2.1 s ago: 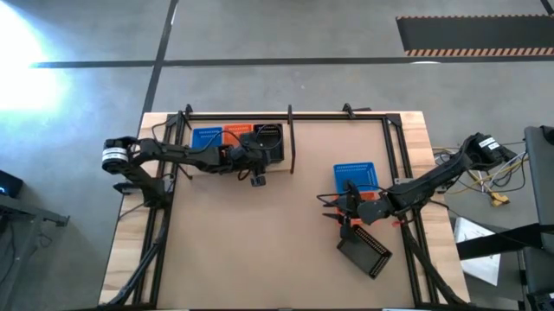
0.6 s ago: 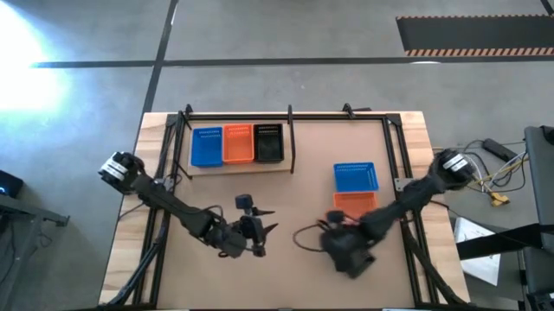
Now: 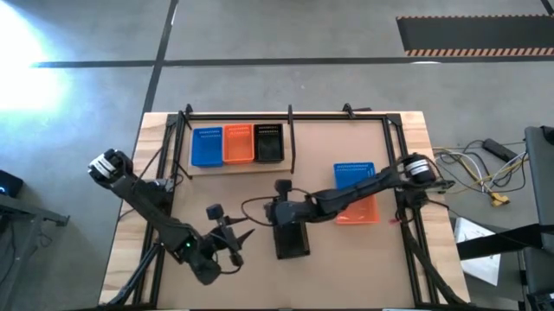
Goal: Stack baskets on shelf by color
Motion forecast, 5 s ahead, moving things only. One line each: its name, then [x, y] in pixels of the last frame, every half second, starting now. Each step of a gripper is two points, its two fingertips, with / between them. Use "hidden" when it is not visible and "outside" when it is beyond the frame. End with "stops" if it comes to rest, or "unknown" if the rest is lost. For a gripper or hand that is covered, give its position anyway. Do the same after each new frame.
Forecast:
black plastic basket: [291, 235] [291, 235] [291, 235] [291, 235] [291, 235] [289, 236] [289, 236] [275, 236] [266, 162] [270, 141] [271, 141]
robot's left gripper: [250, 218]/[254, 228] [268, 225]/[271, 234] [293, 226]/[292, 235] [275, 234]/[273, 244] [269, 229]/[273, 237] [268, 219]/[277, 230] [273, 220]/[280, 228] [276, 220]/[276, 220] [256, 144]/[256, 144] [258, 122]/[258, 122] [259, 124]/[260, 124]
robot's right gripper: [262, 204]/[262, 204] [316, 216]/[316, 216] [331, 208]/[331, 208] stops

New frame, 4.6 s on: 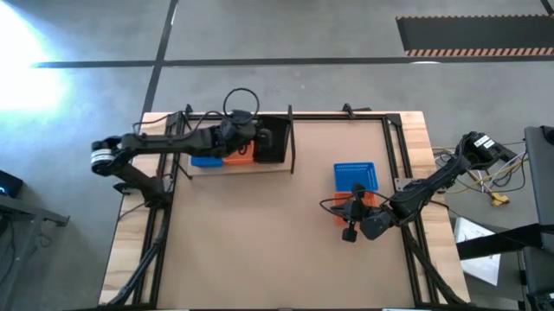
blue plastic basket: [356, 177] [356, 177] [356, 177] [356, 177] [356, 177] [356, 177] [355, 173] [354, 170] [330, 190] [289, 216] [257, 220]
orange plastic basket: [356, 208] [356, 208] [356, 208] [356, 208] [356, 208] [356, 208] [356, 208] [356, 208] [355, 216] [355, 221] [355, 221]
robot's left gripper: [259, 123]/[259, 123] [259, 124]/[261, 125] [258, 123]/[265, 126] [268, 150]/[273, 156] [265, 144]/[270, 151] [281, 190]/[285, 198] [279, 203]/[282, 211] [278, 204]/[281, 213] [269, 217]/[272, 226] [253, 223]/[257, 233] [242, 230]/[246, 240]
robot's right gripper: [329, 210]/[329, 210] [329, 210]/[329, 210] [329, 210]/[329, 210] [329, 211]/[329, 211] [329, 210]/[329, 210] [337, 193]/[337, 193] [334, 177]/[337, 173] [326, 177]/[331, 172] [318, 197]/[318, 197] [288, 232]/[288, 232] [247, 238]/[247, 238]

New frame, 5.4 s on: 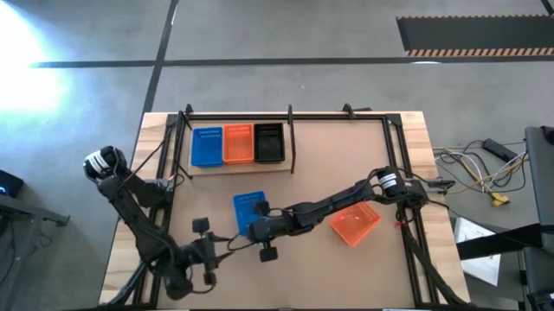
blue plastic basket: [252, 213] [252, 214] [254, 217] [256, 224] [253, 225] [261, 227] [232, 172] [202, 127] [201, 142] [200, 147] [200, 147]
robot's left gripper: [233, 242]/[234, 252] [226, 229]/[224, 238] [241, 219]/[238, 227] [244, 223]/[242, 227] [242, 233]/[242, 233] [249, 240]/[249, 240] [253, 204]/[253, 204] [212, 139]/[212, 139] [218, 148]/[218, 148] [214, 148]/[214, 148] [214, 145]/[220, 146]
robot's right gripper: [245, 232]/[245, 232] [248, 232]/[248, 232] [251, 239]/[251, 239] [253, 244]/[253, 244] [255, 244]/[253, 239] [273, 246]/[270, 240] [307, 225]/[307, 218] stops

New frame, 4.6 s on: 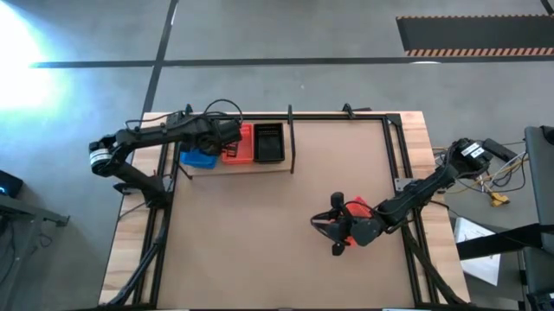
robot's left gripper: [213, 149]/[213, 149] [217, 146]/[224, 149] [206, 157]/[206, 165] [207, 161]/[205, 169] [218, 160]/[217, 164] [218, 160]/[217, 165] [209, 155]/[209, 166] [278, 195]/[277, 208] [299, 210]/[298, 222] [287, 222]/[286, 235] [283, 225]/[283, 237]
robot's right gripper: [311, 223]/[311, 220] [311, 223]/[311, 220] [311, 223]/[311, 220] [311, 223]/[311, 220] [311, 223]/[311, 220] [311, 223]/[311, 220] [325, 213]/[325, 210] [358, 222]/[360, 214] [371, 213]/[375, 208] [366, 209]/[369, 204] [359, 214]/[362, 207]

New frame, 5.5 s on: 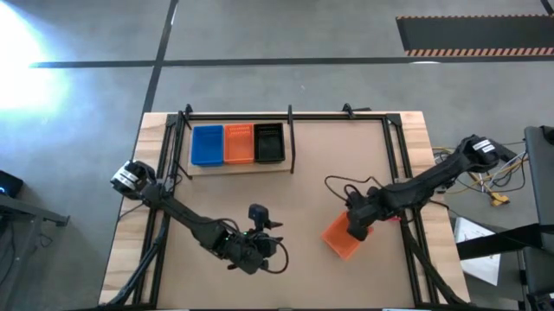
blue plastic basket: [207, 145] [207, 145] [199, 142] stops
orange plastic basket: [348, 234] [323, 218] [290, 211] [280, 212] [280, 212] [280, 227] [258, 187] [235, 146] [230, 135] stops
wooden shelf with black frame: [239, 148] [239, 148] [228, 146] stops
robot's left gripper: [282, 224]/[283, 236] [284, 224]/[284, 236] [287, 227]/[285, 239] [278, 226]/[277, 238] [278, 233]/[278, 234] [278, 249]/[278, 249] [262, 245]/[262, 245] [241, 170]/[241, 170] [233, 145]/[233, 145] [232, 150]/[232, 150] [232, 153]/[233, 158]
robot's right gripper: [351, 224]/[355, 216] [328, 203]/[328, 203] [279, 189]/[279, 189] [272, 187]/[272, 187] [273, 188]/[273, 188] [273, 191]/[272, 183] [309, 211]/[308, 203] [320, 223]/[319, 217] [309, 229]/[308, 222] [302, 237]/[301, 231] [303, 235]/[302, 231]

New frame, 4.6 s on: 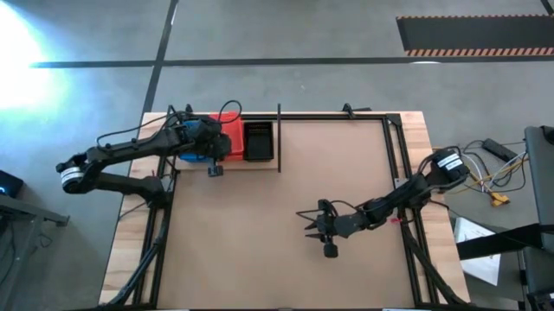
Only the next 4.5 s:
robot's left gripper: [231, 151]/[231, 152] [232, 153]/[233, 158] [240, 164]/[241, 168] [246, 215]/[247, 218] [271, 232]/[272, 235] [273, 196]/[273, 196] [234, 167]/[234, 167] [217, 171]/[217, 171] [222, 179]/[222, 179] [221, 180]/[221, 180]
robot's right gripper: [302, 236]/[302, 231] [303, 235]/[302, 231] [296, 207]/[298, 201] [285, 183]/[287, 174] [312, 191]/[312, 186] [337, 188]/[337, 188] [345, 191]/[345, 191] [347, 191]/[347, 191] [347, 188]/[347, 188] [351, 183]/[351, 183]

